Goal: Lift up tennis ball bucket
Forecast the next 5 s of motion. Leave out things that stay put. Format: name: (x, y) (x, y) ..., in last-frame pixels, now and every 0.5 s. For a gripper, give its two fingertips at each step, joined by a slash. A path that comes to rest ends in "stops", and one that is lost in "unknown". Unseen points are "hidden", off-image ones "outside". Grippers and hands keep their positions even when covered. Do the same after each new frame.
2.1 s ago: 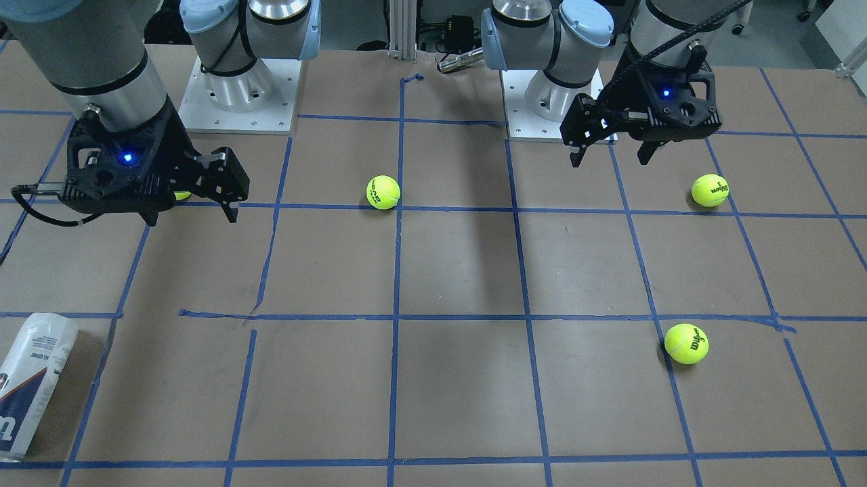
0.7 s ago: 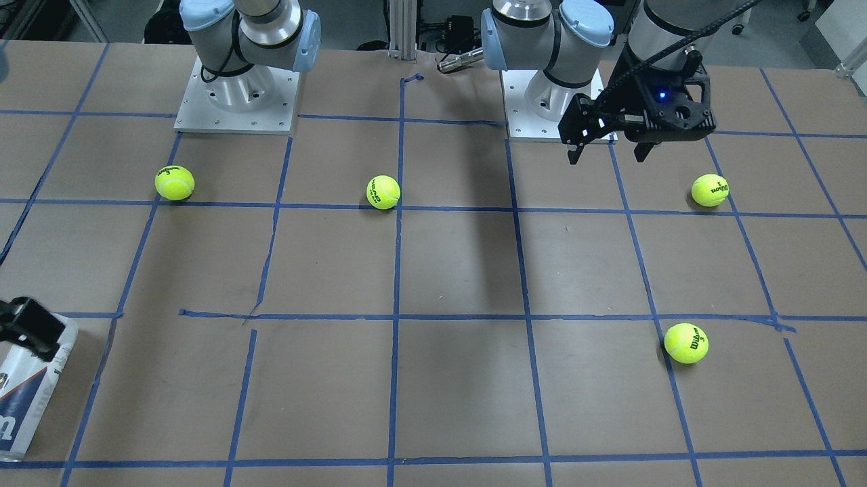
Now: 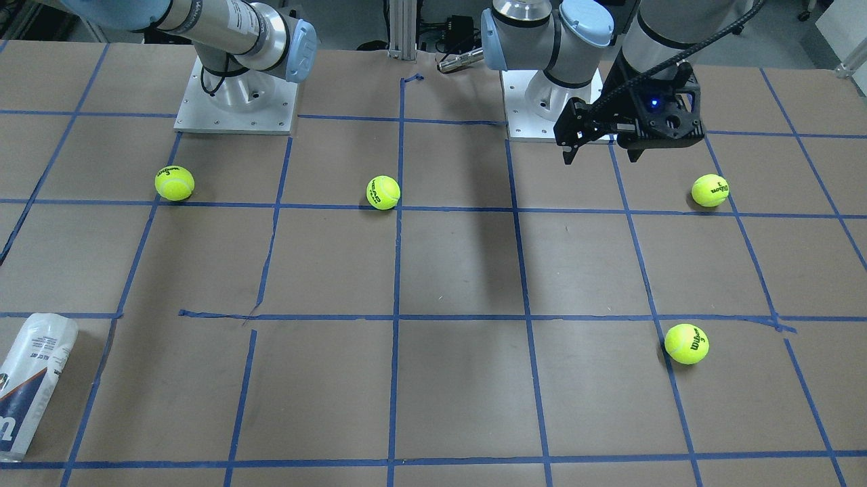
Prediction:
clear tennis ball can with white and blue label: (27, 387) (27, 387) (27, 387) (25, 386) (31, 384) (121, 369) (211, 354) (300, 338) (346, 337) (394, 331) (436, 327)
robot's left gripper: (627, 158)/(568, 161) (626, 157)/(567, 161) (626, 157)/(567, 161) (626, 157)/(568, 161) (627, 157)/(568, 161) (639, 156)/(579, 160) (640, 156)/(580, 159) (652, 157)/(593, 161) (686, 161)/(629, 169) (693, 161)/(637, 170) (693, 161)/(637, 170)
robot's right gripper: outside (9, 465)/outside (30, 462)/outside (35, 463)/outside (22, 461)/outside (70, 445)/(12, 457) (235, 412)/(181, 440) (383, 359)/(348, 398) (459, 325)/(452, 367) (494, 301)/(498, 339) (501, 305)/(506, 344)

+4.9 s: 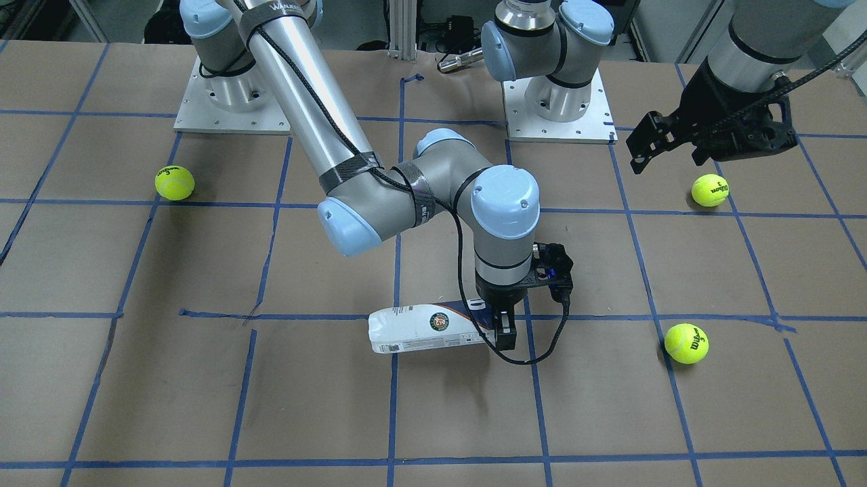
clear tennis ball can with white and blue label: (435, 326) (439, 329) (443, 332) (447, 335) (447, 335) (447, 335) (447, 335) (447, 335) (470, 341) (493, 346) (516, 345)
robot's left gripper: (693, 161)/(637, 170) (693, 160)/(637, 169) (689, 167)/(634, 175) (657, 203)/(606, 206) (598, 261)/(557, 256) (553, 299)/(519, 288) (522, 316)/(492, 303) (496, 323)/(468, 309) (483, 323)/(467, 319) (499, 333)/(497, 333) (538, 323)/(535, 323)
robot's right gripper: (499, 303)/(504, 341) (499, 301)/(504, 346) (485, 295)/(487, 343) (402, 266)/(383, 322) (313, 199)/(266, 251) (257, 181)/(185, 217) (236, 148)/(156, 163) (238, 134)/(163, 142) (241, 143)/(166, 151) stops

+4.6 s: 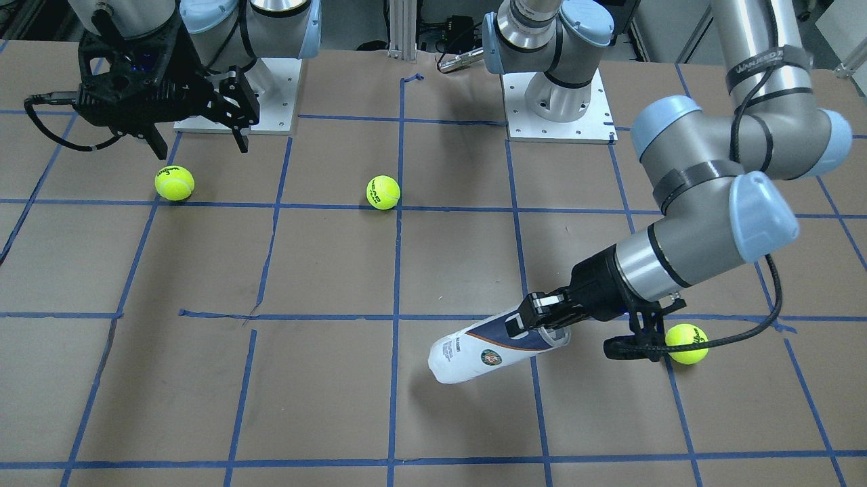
clear tennis ball can with white and blue label: (499, 348) (522, 344) (521, 347) (506, 353) stops
robot's left gripper: (511, 331)/(509, 331) (538, 321)/(534, 321) (514, 322)/(510, 321) (502, 334)/(498, 333) (499, 337)/(495, 336) (494, 337)/(490, 335) (504, 338)/(475, 327) (515, 309)/(451, 291) (592, 258)/(521, 247) (646, 212)/(579, 208) (637, 181)/(576, 179)
robot's right gripper: (244, 151)/(171, 158) (240, 144)/(166, 148) stops

